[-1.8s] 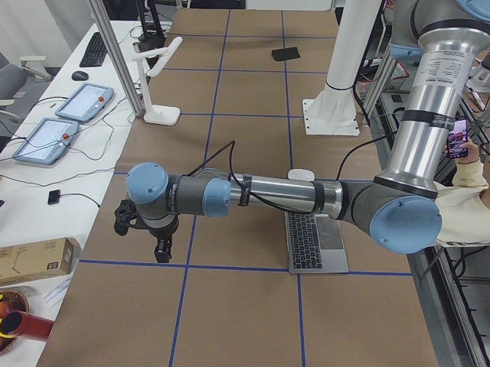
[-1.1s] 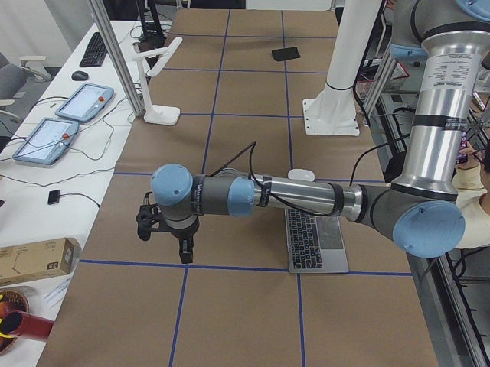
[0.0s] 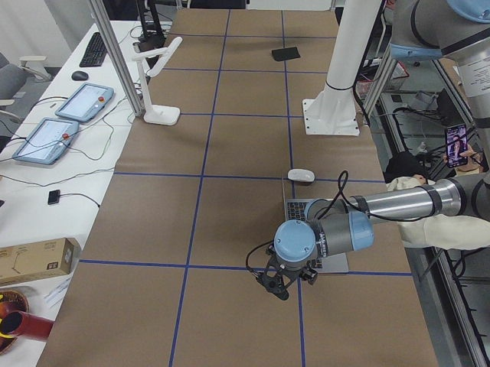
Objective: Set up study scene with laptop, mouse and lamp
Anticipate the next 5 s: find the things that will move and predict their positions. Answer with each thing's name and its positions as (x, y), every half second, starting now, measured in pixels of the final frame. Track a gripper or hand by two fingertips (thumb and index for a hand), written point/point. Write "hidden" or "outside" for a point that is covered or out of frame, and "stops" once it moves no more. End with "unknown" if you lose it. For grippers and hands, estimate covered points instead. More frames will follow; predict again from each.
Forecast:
grey laptop: (312, 236) (312, 236) (312, 236) (312, 236) (312, 236) (312, 236) (310, 236) (301, 229) (283, 217) (254, 196) (228, 162)
human hand: (462, 154)/(469, 145) (462, 154)/(469, 145) (462, 154)/(470, 145) (462, 154)/(470, 145) (463, 154)/(469, 147) outside outside outside outside (459, 150)/(465, 143) (459, 149)/(449, 151)
robot's left gripper: (302, 277)/(277, 259) (304, 263)/(277, 251) (299, 253)/(271, 243) (294, 238)/(268, 229) (293, 218)/(268, 211) (293, 213)/(270, 207) (284, 209)/(280, 208) (283, 195)/(281, 195) (272, 184)/(271, 183) (245, 159)/(243, 159) (217, 123)/(215, 122)

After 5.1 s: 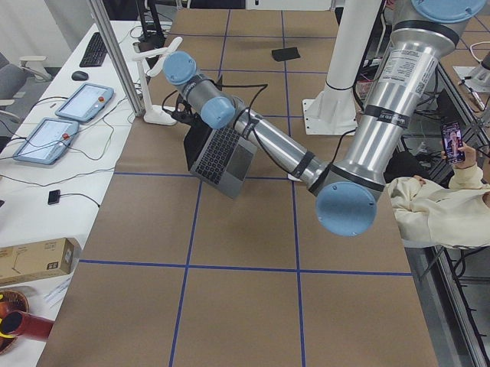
grey laptop: (220, 151) (215, 135) (211, 121) (210, 119) (208, 118) (206, 118) (203, 119) (200, 120) stops
robot's left gripper: (209, 111)/(208, 111) (197, 88)/(196, 88) (201, 80)/(200, 79) (203, 77)/(202, 77) (198, 85)/(197, 84) (189, 88)/(188, 88) (190, 94)/(189, 93) (192, 95)/(191, 94) (196, 101)/(182, 92) (201, 107)/(185, 93) (200, 136)/(190, 118)

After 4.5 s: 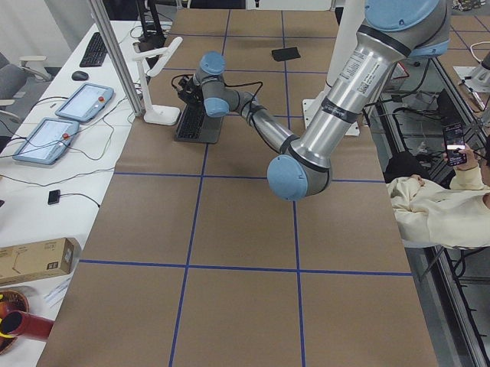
black mouse pad: (286, 54) (286, 54) (286, 54) (286, 54) (286, 54) (286, 54) (286, 55) (287, 55) (282, 55) (271, 53) (258, 53)
robot's left gripper: (201, 105)/(185, 92) (200, 134)/(189, 117) (198, 154)/(194, 134) (199, 153)/(198, 132) (202, 158)/(202, 136) (202, 158)/(202, 136) (202, 159)/(202, 137) stops
robot's right gripper: (258, 8)/(259, 2) (254, 8)/(255, 2) (262, 19)/(263, 17) (271, 34)/(272, 34) (278, 46)/(277, 44) (282, 51)/(280, 48) (282, 52)/(280, 49) (282, 53)/(280, 50) (282, 53)/(281, 52) (274, 50)/(274, 50) (251, 45)/(251, 45)

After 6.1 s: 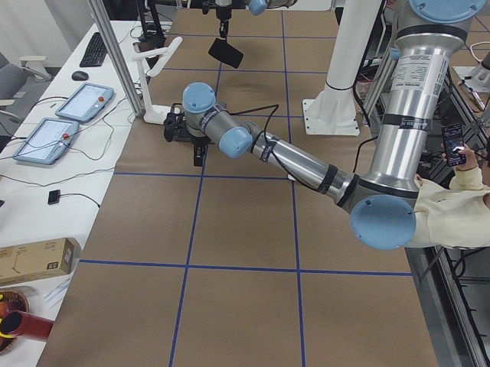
black mouse pad: (226, 53) (224, 58) (222, 65) (224, 90) stops
robot's left gripper: (199, 163)/(202, 140) (200, 163)/(202, 141) (200, 163)/(203, 141) (200, 164)/(203, 141) (203, 170)/(204, 148) (226, 184)/(226, 162) (246, 179)/(246, 161) (271, 179)/(272, 163) (287, 183)/(288, 166) (296, 184)/(297, 168) (302, 186)/(303, 171)
robot's right gripper: (226, 45)/(226, 45) (224, 52)/(224, 52) (223, 55)/(223, 55) (221, 59)/(222, 53) (223, 60)/(225, 50) (228, 48)/(226, 38) (237, 32)/(233, 23) (242, 25)/(237, 17) stops

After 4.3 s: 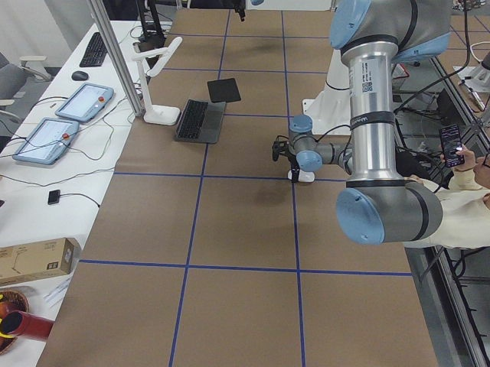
white computer mouse: (301, 176) (301, 174) (300, 172) (296, 164) (282, 140) (267, 116) (255, 100) (243, 91) (233, 83) (233, 86) (232, 89)
robot's left gripper: (294, 182)/(295, 166) (300, 186)/(301, 171) (304, 182)/(304, 171) (302, 176)/(303, 166) (287, 153)/(287, 142) (269, 122)/(270, 112) (257, 105)/(257, 96) (245, 93)/(244, 85) (236, 90)/(235, 82) (236, 90)/(234, 82) (236, 86)/(235, 73)

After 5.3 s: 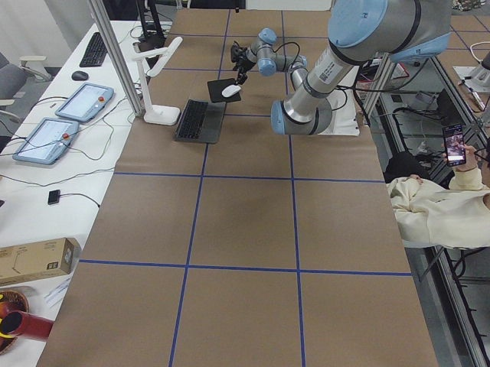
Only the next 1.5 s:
robot's left gripper: (235, 85)/(234, 72) (230, 101)/(231, 88) (215, 132)/(219, 119) (200, 174)/(206, 156)

